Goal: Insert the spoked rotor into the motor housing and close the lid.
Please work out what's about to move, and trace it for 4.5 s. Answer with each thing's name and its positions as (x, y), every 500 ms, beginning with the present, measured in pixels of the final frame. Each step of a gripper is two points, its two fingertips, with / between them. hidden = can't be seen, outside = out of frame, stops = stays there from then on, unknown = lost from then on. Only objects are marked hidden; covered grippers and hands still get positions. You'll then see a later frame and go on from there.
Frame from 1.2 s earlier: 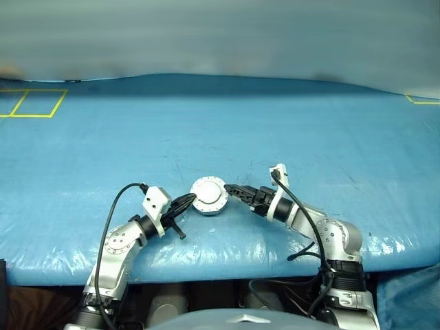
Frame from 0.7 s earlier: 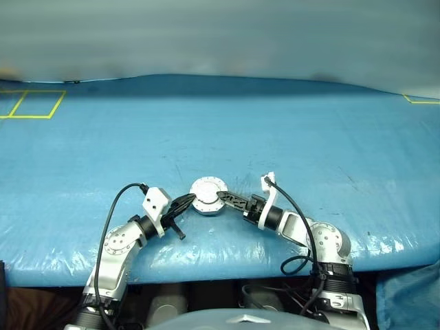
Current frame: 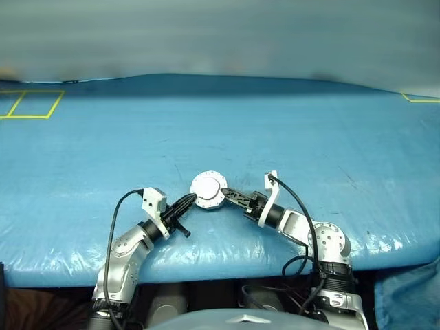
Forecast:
round silver motor housing: (209, 190) (232, 161) (236, 147) (220, 161) (212, 170) (211, 170) (212, 172) (176, 152) (156, 152) (152, 155)
left gripper: (194, 196)/(197, 195) (184, 172)/(192, 171) (194, 169)/(201, 166) (210, 173)/(214, 166) (212, 175)/(216, 166) (212, 176)/(216, 167) (212, 177)/(218, 170) (172, 154)/(184, 148) (148, 151)/(162, 146) (98, 151)/(126, 140)
right gripper: (221, 190)/(223, 193) (245, 162)/(246, 170) (250, 150)/(250, 161) (236, 162)/(237, 172) (228, 170)/(230, 180) (227, 170)/(229, 181) (244, 156)/(244, 161) (250, 156)/(251, 162) (249, 155)/(251, 161) (249, 152)/(262, 155)

